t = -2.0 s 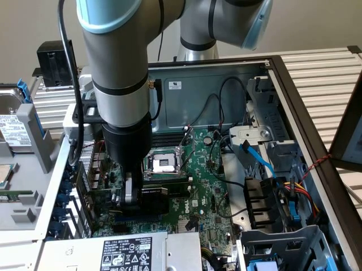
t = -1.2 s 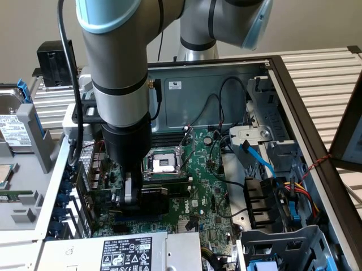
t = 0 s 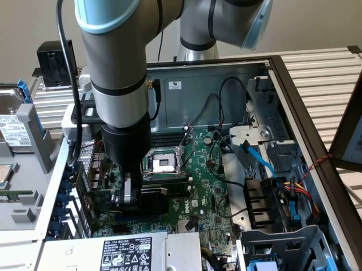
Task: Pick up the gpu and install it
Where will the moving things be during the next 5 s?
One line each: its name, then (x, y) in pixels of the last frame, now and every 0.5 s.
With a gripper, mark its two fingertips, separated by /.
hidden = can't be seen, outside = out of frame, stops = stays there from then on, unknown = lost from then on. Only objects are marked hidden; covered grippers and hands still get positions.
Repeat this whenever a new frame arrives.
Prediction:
gripper: (134, 211)/(135, 203) (134, 211)/(135, 203) (134, 211)/(135, 203) (134, 211)/(135, 204) (134, 212)/(135, 204) (134, 212)/(135, 204) (134, 212)/(135, 204) (132, 213)/(134, 201) (131, 213)/(134, 197) (130, 205)/(133, 188) (129, 196)/(132, 178)

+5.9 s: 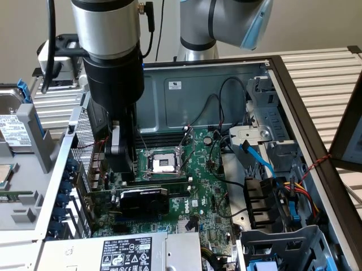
gripper: (128, 180)/(131, 161) (128, 180)/(131, 161) (128, 180)/(131, 162) (128, 177)/(130, 164) (128, 175)/(130, 166) (128, 173)/(129, 168) (128, 172)/(129, 169) (124, 174)/(125, 172) (122, 177)/(123, 175) (122, 181)/(122, 179) (122, 184)/(122, 182)

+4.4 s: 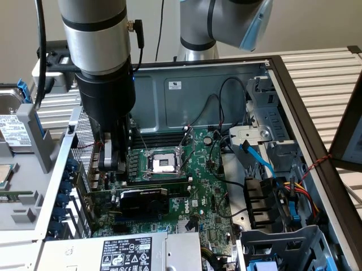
gripper: (122, 180)/(122, 178) (122, 184)/(122, 182) (121, 186)/(122, 184) (121, 189)/(121, 186) (120, 190)/(121, 188) (120, 191)/(121, 189) (120, 192)/(120, 189) (119, 193)/(120, 190) (118, 193)/(118, 190) stops

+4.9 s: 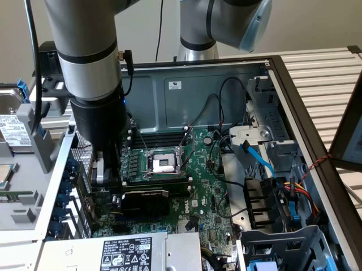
gripper: (115, 193)/(115, 191) (117, 191)/(117, 189) (118, 189)/(119, 187) (120, 187)/(121, 185) (124, 185)/(125, 183) (134, 185)/(134, 182) (138, 186)/(139, 184) (141, 188)/(142, 186) (141, 191)/(142, 188) (141, 192)/(141, 190) (140, 189)/(141, 187)

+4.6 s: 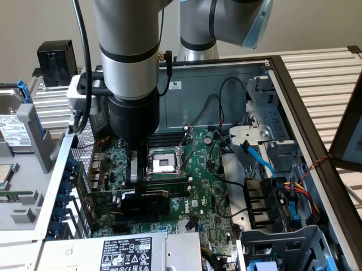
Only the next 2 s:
gripper: (141, 193)/(141, 190) (140, 189)/(140, 186) (138, 183)/(139, 181) (137, 175)/(137, 173) (136, 171)/(136, 168)

